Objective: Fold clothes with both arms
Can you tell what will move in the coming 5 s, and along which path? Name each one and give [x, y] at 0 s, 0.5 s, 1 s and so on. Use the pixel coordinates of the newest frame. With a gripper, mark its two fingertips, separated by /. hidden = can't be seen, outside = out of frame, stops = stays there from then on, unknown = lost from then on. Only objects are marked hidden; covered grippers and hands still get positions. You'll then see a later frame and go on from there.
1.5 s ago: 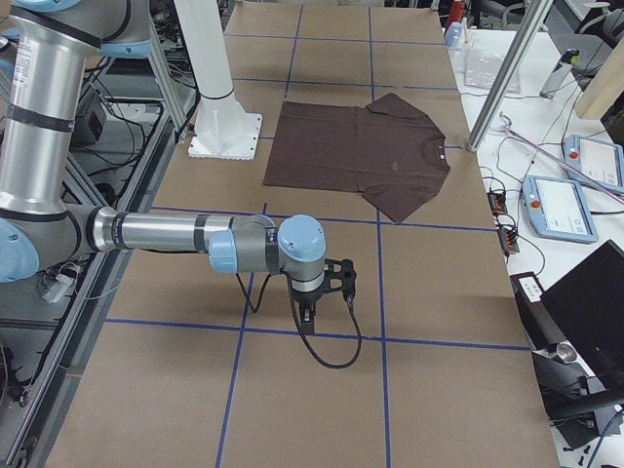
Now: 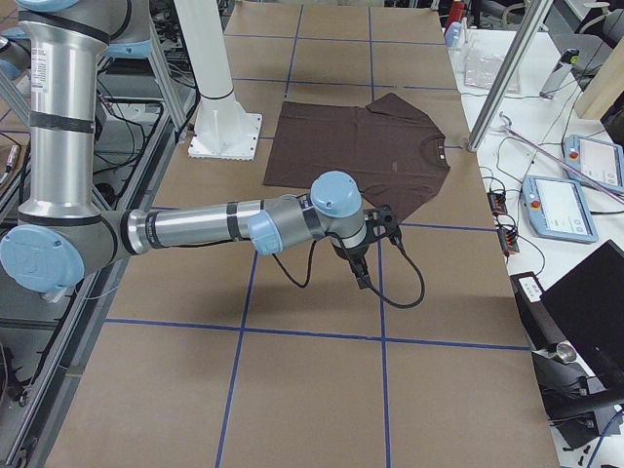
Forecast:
robot's right gripper: [350, 255]/[361, 286] [385, 211]/[395, 241] [407, 174]/[413, 201] [407, 183]/[410, 204] [401, 204]/[404, 219] [401, 211]/[402, 224] [401, 212]/[402, 225] [401, 215]/[402, 220] [401, 217]/[401, 218] [401, 216]/[402, 222] [401, 217]/[402, 224]

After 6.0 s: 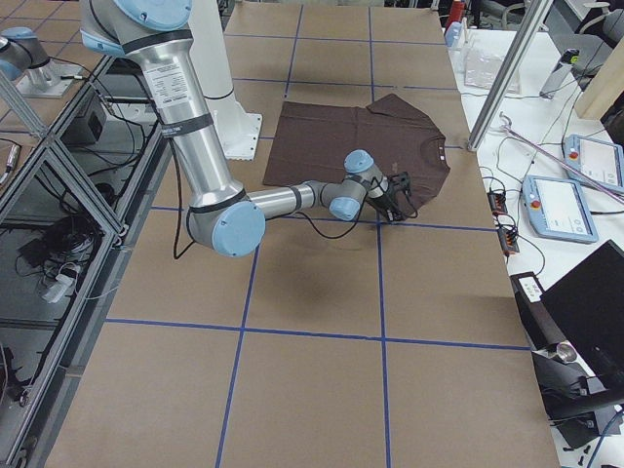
robot's left gripper: outside outside outside outside outside [384, 10]/[376, 17] [392, 41]/[391, 46] [398, 68]/[400, 72] [397, 81]/[399, 86] [392, 89]/[393, 94] [391, 92]/[392, 96]
robot's right gripper: [400, 219]/[400, 219] [404, 201]/[404, 201] [402, 169]/[402, 169] [400, 160]/[400, 161] [401, 148]/[403, 160] [403, 143]/[409, 161] [403, 150]/[412, 172] [400, 158]/[409, 180] stops

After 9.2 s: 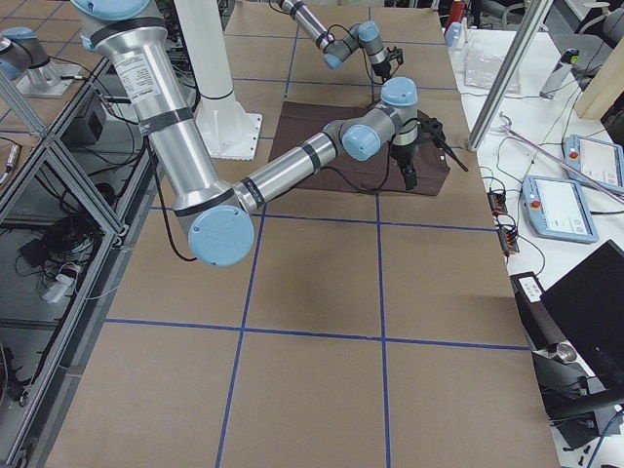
robot's left gripper: [391, 95]/[391, 97] [394, 96]/[394, 97] [397, 104]/[397, 104] [391, 109]/[392, 113] [385, 97]/[388, 108] [364, 84]/[363, 91] [327, 89]/[325, 95] [299, 98]/[298, 106] [288, 104]/[288, 109] stops
robot's right gripper: [401, 166]/[409, 188] [401, 166]/[409, 188] [401, 166]/[409, 188] [401, 165]/[409, 187] [394, 155]/[400, 178] [357, 133]/[356, 154] [308, 140]/[303, 161] [288, 151]/[283, 172] stops

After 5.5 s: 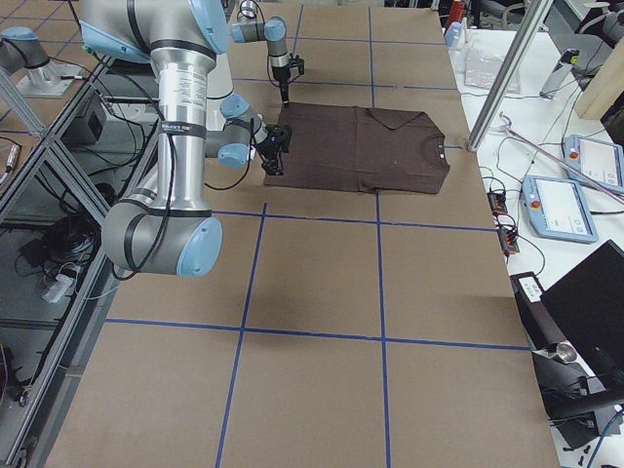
robot's right gripper: [287, 153]/[282, 174] [286, 154]/[281, 175] [286, 154]/[281, 174] [286, 154]/[281, 174] [283, 156]/[276, 172] [278, 165]/[270, 177] [276, 172]/[269, 184] [276, 175]/[268, 186] [273, 177]/[266, 188] stops

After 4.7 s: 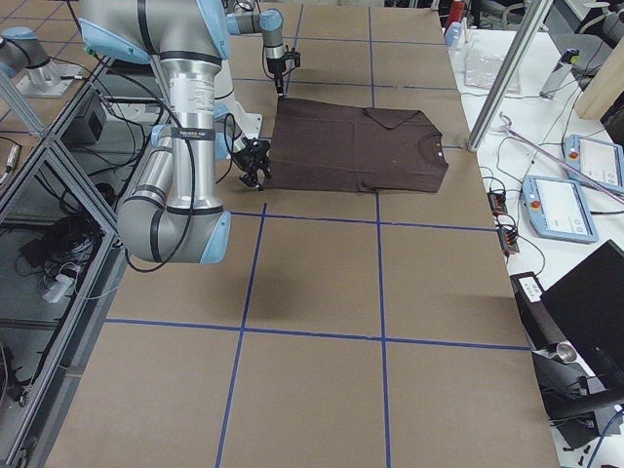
dark brown T-shirt: [353, 148] [352, 148] [351, 147] [347, 144] [341, 140] [333, 134] [343, 137] [353, 139] stops
robot's left gripper: [281, 101]/[281, 102] [281, 101]/[281, 101] [281, 100]/[281, 101] [280, 100]/[280, 100] [268, 74]/[268, 74] [271, 53]/[271, 53] [322, 49]/[322, 49] [361, 63]/[361, 63] [378, 84]/[378, 85] [380, 93]/[380, 94] [378, 89]/[378, 94]
robot's right gripper: [270, 178]/[262, 190] [270, 180]/[262, 191] [270, 182]/[266, 188] [269, 178]/[269, 178] [259, 138]/[258, 139] [266, 121]/[266, 121] [309, 123]/[309, 123] [356, 143]/[355, 144] [377, 160]/[376, 161] [383, 172]/[382, 172] [387, 169]/[385, 175]

